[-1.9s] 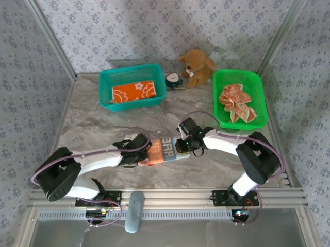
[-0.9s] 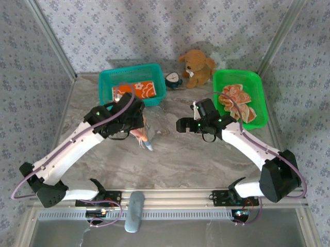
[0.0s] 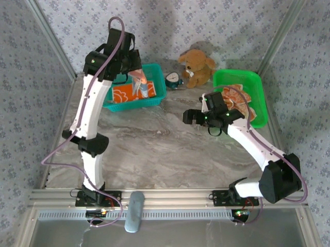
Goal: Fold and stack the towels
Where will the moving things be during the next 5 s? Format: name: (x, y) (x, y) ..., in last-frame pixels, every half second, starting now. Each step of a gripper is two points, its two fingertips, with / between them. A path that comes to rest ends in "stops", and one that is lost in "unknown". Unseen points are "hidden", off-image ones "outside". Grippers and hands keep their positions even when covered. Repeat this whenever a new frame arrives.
orange and blue lettered towel: (140, 83) (149, 80) (156, 79) (159, 77) (155, 78) (147, 80) (140, 85) (136, 89) (133, 90) stops
robot's left gripper: (133, 61)/(133, 61) (143, 61)/(143, 61) (153, 61)/(154, 61) (155, 57)/(156, 56) (149, 61)/(149, 61) (140, 64)/(140, 64) (128, 81)/(128, 81) (120, 87)/(120, 87) (116, 91)/(116, 91) (104, 89)/(117, 83) (115, 92)/(119, 90)
robot's right gripper: (185, 118)/(202, 120) (192, 117)/(209, 120) (195, 117)/(212, 121) (194, 118)/(211, 122) (194, 117)/(210, 121) (193, 118)/(209, 121) (191, 119)/(207, 122) (189, 119)/(206, 123) (188, 119)/(204, 122) stops

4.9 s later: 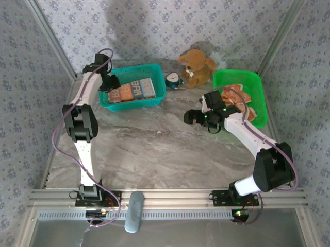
orange rabbit-print towel: (237, 103) (237, 103) (237, 103) (237, 103) (237, 103) (233, 103) (212, 101) (185, 109) (162, 115) (163, 113) (168, 127)
robot's left gripper: (113, 90)/(117, 88) (116, 101)/(119, 100) (114, 96)/(120, 94) (107, 92)/(124, 84) (110, 115)/(126, 106) (107, 118)/(123, 108) (109, 119)/(124, 109) (107, 119)/(123, 109) (105, 127)/(121, 117) (106, 126)/(122, 117) (131, 137)/(141, 132)
robot's right gripper: (186, 120)/(203, 122) (188, 120)/(205, 123) (189, 120)/(206, 123) (209, 105)/(226, 112) (227, 99)/(240, 106) (234, 101)/(235, 101) (232, 65)/(232, 66) (178, 83)/(179, 83) (162, 94)/(163, 94) (164, 94)/(164, 94) (189, 119)/(189, 119)

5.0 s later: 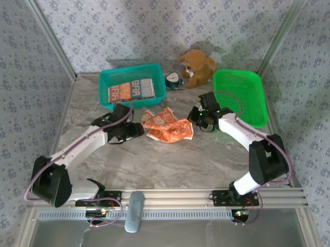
robot's left gripper: (130, 136)/(141, 132) (143, 139)/(149, 136) (145, 137)/(150, 134) (147, 133)/(147, 133) stops
robot's right gripper: (189, 119)/(189, 119) (190, 118)/(190, 119) (190, 118)/(191, 118) (187, 110)/(194, 114) (193, 130)/(202, 132) (189, 149)/(192, 149) (181, 127)/(184, 128) (183, 130)/(188, 130) (186, 133)/(191, 133) (186, 138)/(192, 138) (188, 140)/(189, 140)

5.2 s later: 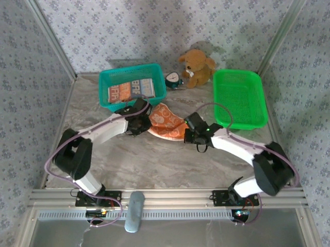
orange rabbit-print towel: (167, 124) (159, 117) (157, 101) (162, 85) (166, 84) (166, 103) (165, 122) (168, 125) (170, 129) (171, 131) (170, 133)
robot's left gripper: (145, 128)/(145, 128) (138, 101)/(138, 101) (134, 76)/(134, 76) (133, 52)/(133, 52) (133, 49)/(133, 49) (123, 82)/(123, 82) (131, 80)/(131, 80) (145, 90)/(145, 90) (145, 123)/(145, 123) (147, 137)/(147, 137) (146, 143)/(146, 143)
robot's right gripper: (190, 137)/(190, 137) (194, 111)/(194, 111) (193, 80)/(193, 80) (196, 57)/(196, 57) (199, 50)/(199, 50) (205, 80)/(205, 80) (197, 79)/(198, 79) (190, 86)/(190, 86) (195, 119)/(195, 119) (198, 132)/(198, 132) (195, 144)/(195, 144)

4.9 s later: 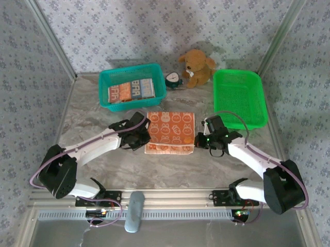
orange rabbit-print towel: (170, 133) (170, 134) (170, 134) (170, 135) (170, 135) (169, 136) (169, 136) (169, 138) (167, 146) (164, 151) (164, 151)
robot's left gripper: (146, 141)/(146, 141) (146, 149)/(146, 149) (148, 137)/(148, 137) (145, 133)/(145, 133) (143, 143)/(143, 143) (140, 151)/(148, 147) (148, 140)/(153, 139) (150, 146)/(153, 145) (146, 159)/(148, 158) (142, 136)/(145, 135) (139, 134)/(140, 134)
robot's right gripper: (195, 142)/(196, 142) (195, 149)/(196, 149) (195, 137)/(196, 137) (197, 135)/(197, 135) (195, 144)/(195, 144) (192, 152)/(198, 152) (187, 144)/(192, 144) (186, 146)/(188, 146) (188, 160)/(191, 160) (189, 138)/(192, 138) (182, 131)/(184, 131)

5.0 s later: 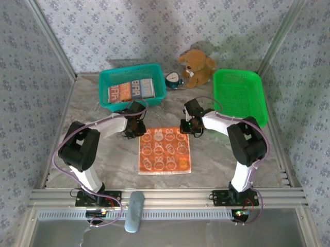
robot's left gripper: (139, 134)/(140, 134) (137, 133)/(138, 133) (137, 129)/(143, 127) (139, 129)/(143, 128) (142, 127)/(142, 127) (141, 124)/(141, 124) (139, 144)/(146, 143) (137, 141)/(143, 140) (139, 144)/(143, 142) (142, 143)/(142, 143) (143, 145)/(143, 145)
robot's right gripper: (182, 131)/(184, 131) (183, 128)/(187, 128) (185, 124)/(190, 124) (186, 127)/(189, 127) (187, 125)/(187, 125) (190, 126)/(190, 126) (189, 143)/(195, 142) (188, 139)/(193, 139) (188, 141)/(192, 141) (190, 141)/(191, 141) (194, 141)/(194, 141)

